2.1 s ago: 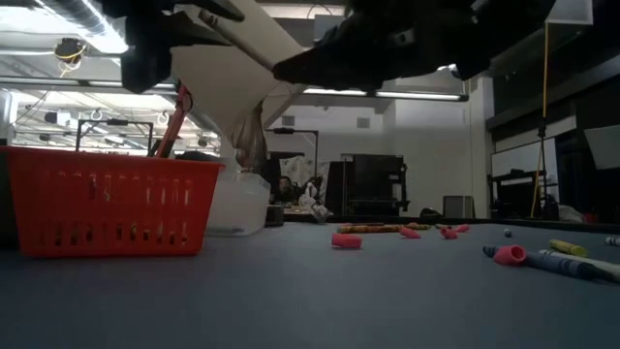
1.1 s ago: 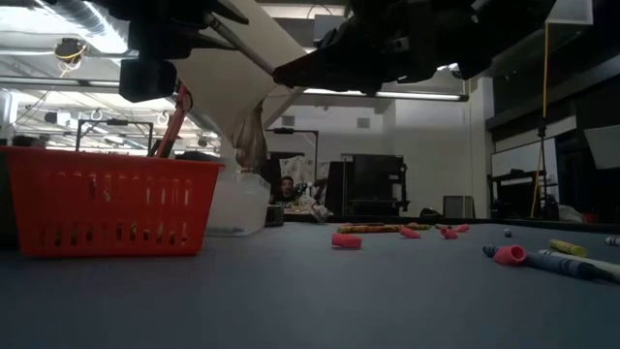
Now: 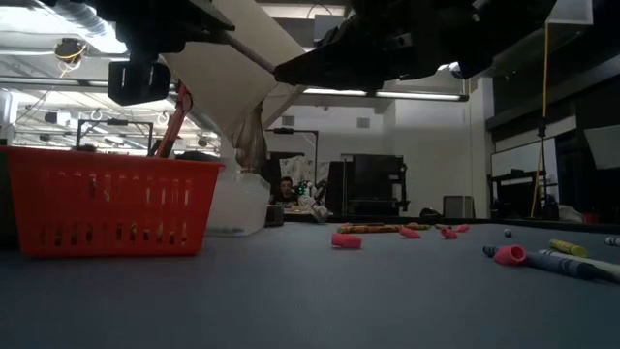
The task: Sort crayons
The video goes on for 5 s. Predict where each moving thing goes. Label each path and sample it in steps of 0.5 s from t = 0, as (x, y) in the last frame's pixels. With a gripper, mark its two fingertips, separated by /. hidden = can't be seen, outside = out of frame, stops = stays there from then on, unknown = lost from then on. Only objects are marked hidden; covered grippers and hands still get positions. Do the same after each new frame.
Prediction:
robot's left gripper: (231, 39)/(232, 35) (232, 39)/(232, 35) (233, 38)/(234, 33) outside outside outside outside outside (103, 119)/(105, 107) (179, 82)/(179, 69) (180, 80)/(180, 67)
robot's right gripper: (276, 75)/(275, 76) (275, 75)/(275, 76) (278, 73)/(272, 76) (293, 108)/(284, 110) (322, 156)/(309, 154) (323, 156)/(309, 154) (323, 156)/(310, 154) (324, 157)/(311, 156) (343, 157)/(328, 165) (452, 176)/(425, 200) outside

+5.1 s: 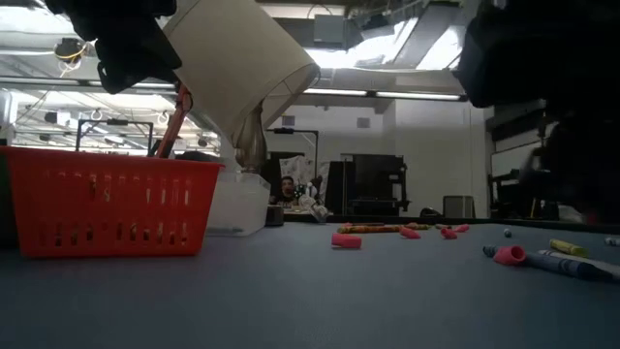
white crayon: (587, 264) (587, 264) (587, 264) (587, 264) (586, 263) (585, 262) (583, 262) (547, 229) (463, 146) (378, 63) (289, 8)
robot's left gripper: (180, 80)/(180, 67) (180, 80)/(179, 68) (180, 80)/(178, 68) (180, 80)/(178, 69) (180, 80)/(178, 69) (180, 80)/(178, 69) (180, 80)/(178, 69) (180, 80)/(178, 69) (181, 79)/(178, 68) (180, 79)/(177, 68) (193, 53)/(189, 40)
robot's right gripper: outside outside outside outside (586, 284)/outside (539, 273)/(572, 285) (560, 282)/(563, 283) (554, 280)/(559, 282) (498, 224)/(502, 226) (375, 69)/(378, 73) outside

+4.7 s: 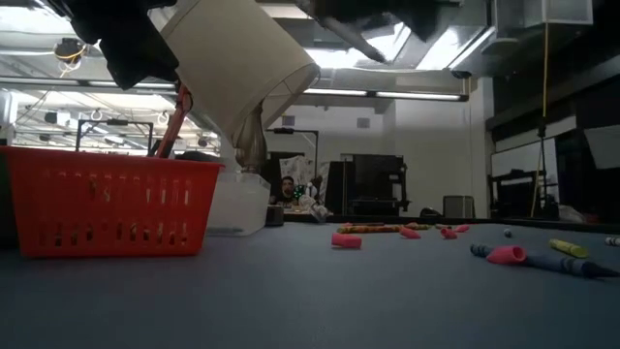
white crayon: (344, 30) (289, 8) hidden hidden hidden hidden hidden hidden hidden (21, 102) hidden
robot's left gripper: (180, 79)/(177, 68) (205, 16)/outside outside outside outside outside outside outside (23, 85)/(20, 83) outside (0, 136)/outside
robot's right gripper: (320, 22)/(323, 27) outside outside outside outside outside outside outside (293, 54)/(297, 71) (327, 85)/(334, 104) (405, 145)/(412, 160)

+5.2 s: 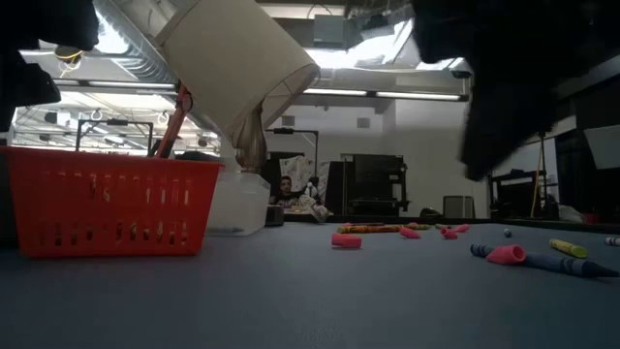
blue crayon: (544, 262) (544, 262) (544, 262) (544, 262) (541, 261) (535, 260) (506, 226) (435, 161) (313, 60) (259, 18) (260, 33)
pink eraser cap: (506, 255) (506, 255) (506, 255) (506, 255) (502, 255) (496, 255) (486, 254) (479, 253) stops
robot's left gripper: (1, 134)/outside (2, 132)/outside (2, 132)/outside (3, 132)/outside (66, 120)/(59, 110) (119, 72)/(112, 59) (148, 46)/(140, 33) (158, 36)/(151, 22) (194, 20)/(191, 5) (247, 8)/outside (251, 10)/outside
robot's right gripper: (465, 167)/(470, 181) (518, 200)/(525, 210) (512, 211)/(520, 219) (531, 281)/(536, 280) (534, 288)/(539, 286) (534, 287)/(534, 287) (522, 275)/(522, 275) (444, 175)/(445, 176) (293, 61)/(294, 63) (251, 15)/(252, 18) (252, 20)/(253, 23)

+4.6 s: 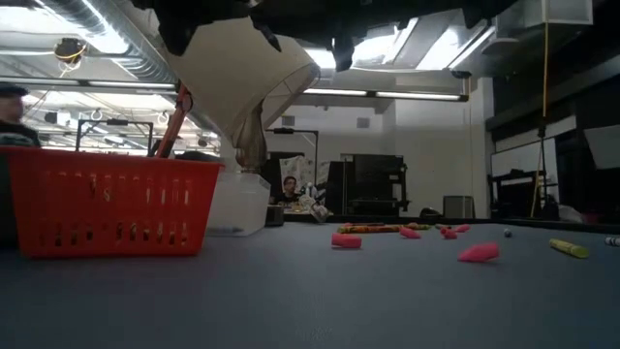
blue crayon: (258, 17) (261, 37) (262, 36) (262, 31) (260, 23) (252, 21) (224, 24) (140, 83) (131, 111) (128, 131) (133, 139)
robot's left gripper: (253, 11)/outside (249, 12)/outside (246, 13)/outside (234, 35)/(231, 21) outside outside outside (158, 68)/(158, 66) (122, 122)/(123, 122) (140, 120)/(142, 119) (141, 134)/(142, 133)
robot's right gripper: (251, 15)/(252, 18) (255, 30)/(256, 33) (261, 44)/(261, 46) (260, 36)/(260, 39) (253, 21)/(254, 24) (253, 19)/(253, 23) (258, 27)/(260, 47) (308, 112)/(307, 125) (308, 114)/(307, 127) (310, 116)/(309, 129) (323, 139)/(322, 147)

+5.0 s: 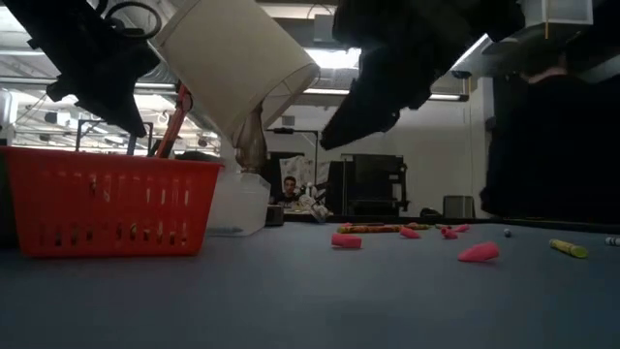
orange crayon: (374, 229) (374, 229) (374, 229) (374, 229) (373, 229) (372, 229) (372, 228) (377, 222) (344, 159) (311, 97) (281, 38)
robot's left gripper: (141, 134)/(142, 133) (141, 134)/(148, 133) (141, 134)/(149, 133) (144, 133)/(151, 132) (153, 133)/(160, 131) (165, 147)/(173, 145) (177, 136)/(184, 131) (209, 101)/(215, 93) (222, 79)/(225, 67) (207, 57)/(205, 41) (250, 1)/outside
robot's right gripper: (323, 139)/(322, 147) (365, 199)/(366, 196) (378, 208)/(376, 205) (391, 230)/(387, 226) (395, 237)/(394, 235) (397, 239)/(396, 238) (398, 239)/(397, 239) (398, 228)/(398, 229) (369, 180)/(368, 182) (277, 62)/(277, 64) (262, 3)/(262, 5)

